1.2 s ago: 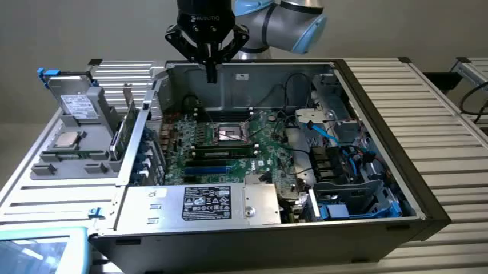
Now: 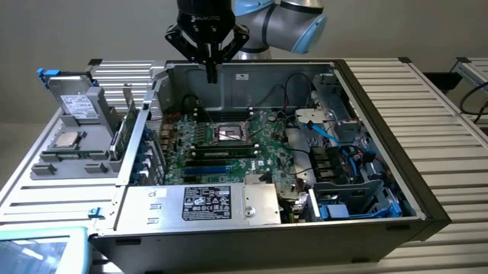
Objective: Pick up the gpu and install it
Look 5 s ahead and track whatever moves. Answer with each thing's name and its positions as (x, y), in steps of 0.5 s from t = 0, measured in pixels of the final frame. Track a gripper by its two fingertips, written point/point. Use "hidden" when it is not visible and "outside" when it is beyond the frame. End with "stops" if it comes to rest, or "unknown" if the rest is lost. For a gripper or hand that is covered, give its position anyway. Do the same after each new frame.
gripper: (213, 79)/(211, 79) (208, 79)/(206, 79) (195, 78)/(194, 78) (182, 77)/(181, 77) (174, 76)/(166, 76) (166, 75)/(151, 75) (154, 74)/(139, 74) (141, 74)/(127, 74) (130, 74)/(116, 74) (119, 74)/(105, 74) (115, 74)/(97, 74)

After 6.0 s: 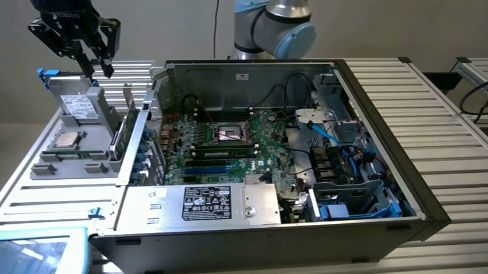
gripper: (110, 74)/(91, 74) (104, 75)/(86, 75) (104, 76)/(85, 76) (104, 81)/(86, 81) (104, 81)/(86, 81) (104, 81)/(86, 81) (104, 81)/(86, 81) (106, 83)/(88, 83) (107, 87)/(89, 87) (109, 91)/(91, 91) (111, 95)/(93, 95)

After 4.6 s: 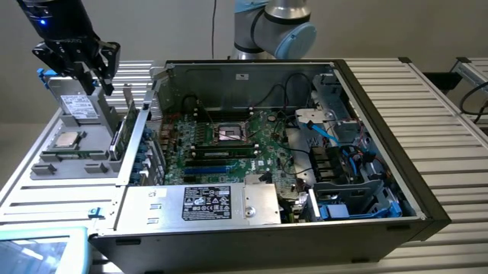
gripper: (109, 92)/(92, 92) (111, 96)/(93, 96) (112, 100)/(95, 100) (114, 104)/(97, 103) (115, 107)/(98, 107) (117, 111)/(100, 111) (118, 114)/(102, 114) (120, 117)/(103, 117) (121, 121)/(105, 121) (124, 124)/(108, 123) (124, 125)/(108, 125)

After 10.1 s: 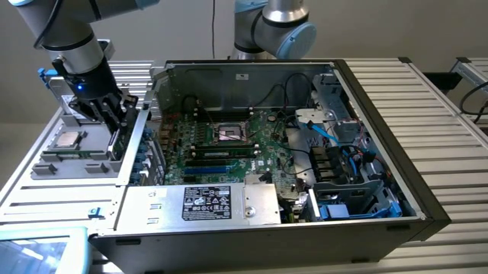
green graphics card: (123, 133) (122, 131) (121, 129) (120, 127) (117, 120) (113, 113) (110, 105) (107, 97) (102, 86) (98, 76) (92, 65)
gripper: (124, 132)/(116, 132) (124, 132)/(116, 132) (124, 131)/(116, 131) (121, 125)/(113, 125) (118, 118)/(109, 118) (114, 110)/(106, 110) (111, 102)/(102, 102) (107, 94)/(98, 93) (102, 84)/(93, 84) (98, 73)/(88, 73) (93, 62)/(83, 62)

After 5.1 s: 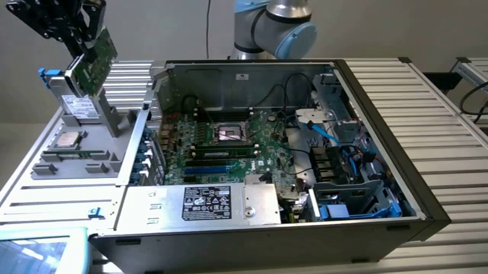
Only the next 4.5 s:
green graphics card: (91, 63) (85, 52) (82, 46) (81, 43) (80, 44) (79, 45) (79, 46) stops
gripper: (92, 60)/(81, 60) (86, 48)/(75, 48) (82, 38)/(71, 38) (81, 38)/(71, 38) (81, 38)/(70, 38) stops

